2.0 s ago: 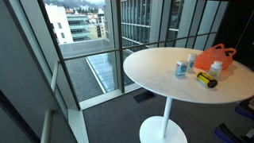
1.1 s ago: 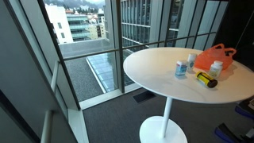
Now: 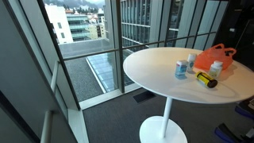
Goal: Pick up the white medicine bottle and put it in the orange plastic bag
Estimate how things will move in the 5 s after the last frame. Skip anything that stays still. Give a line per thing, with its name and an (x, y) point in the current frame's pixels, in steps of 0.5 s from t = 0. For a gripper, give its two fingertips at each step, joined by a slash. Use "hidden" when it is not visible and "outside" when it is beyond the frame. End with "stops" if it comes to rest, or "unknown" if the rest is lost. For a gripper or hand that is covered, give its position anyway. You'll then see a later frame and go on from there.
white medicine bottle: (215, 70) (215, 70) (215, 70) (215, 70) (215, 70) (215, 70) (215, 67) (217, 59) (226, 44) (234, 34) (238, 34)
black robot gripper: (231, 32)/(250, 31) (230, 33)/(248, 32) (224, 40)/(243, 41) (218, 54)/(236, 54) (213, 58)/(231, 58) (212, 63)/(225, 62) (213, 62)/(222, 61) (215, 53)/(225, 52) (225, 38)/(235, 38) (234, 28)/(244, 27) (238, 27)/(248, 27)

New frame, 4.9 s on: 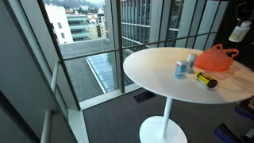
white medicine bottle: (239, 32) (236, 39) (230, 45) (226, 48) (227, 48) (225, 52) (223, 57) hidden hidden hidden hidden
black robot gripper: (239, 25)/(249, 25) (235, 33)/(245, 32) (228, 40)/(238, 40) (223, 43)/(233, 43) (224, 42)/(234, 42) (222, 46)/(232, 47) (220, 52)/(230, 52) (216, 52)/(232, 53) (215, 47)/(233, 48) (216, 40)/(234, 40) (215, 33)/(232, 33)

